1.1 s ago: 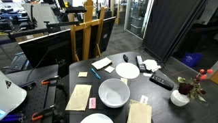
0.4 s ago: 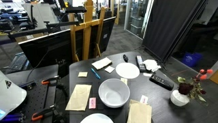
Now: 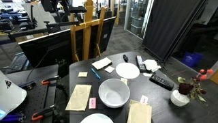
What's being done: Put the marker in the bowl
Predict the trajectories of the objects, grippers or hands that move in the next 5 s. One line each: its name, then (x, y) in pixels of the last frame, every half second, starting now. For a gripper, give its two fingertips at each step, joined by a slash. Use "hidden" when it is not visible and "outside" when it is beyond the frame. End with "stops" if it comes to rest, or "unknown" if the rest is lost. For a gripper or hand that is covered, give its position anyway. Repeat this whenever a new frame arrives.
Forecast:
black robot gripper: (58, 19)/(69, 15) (62, 34)/(73, 29) (69, 44)/(81, 38) (77, 51)/(89, 46) (85, 59)/(97, 53) (90, 64)/(101, 59) (90, 68)/(100, 62) (90, 69)/(101, 64) (91, 71)/(101, 66) (91, 73)/(101, 67) (90, 76)/(100, 70)

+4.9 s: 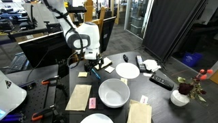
blue marker: (96, 73) (96, 73) (97, 73) (99, 72) (104, 65) (105, 71) (107, 77) (110, 83) (113, 93) (114, 95) (114, 95)
black robot gripper: (90, 75)/(100, 69) (91, 77)/(99, 72) (95, 74)/(97, 73) (98, 73)/(100, 71) (102, 65)/(105, 64) (104, 71)/(106, 70) (105, 77)/(108, 76) (108, 82)/(111, 81) (108, 84)/(116, 82) (105, 80)/(120, 76) (100, 71)/(117, 66)

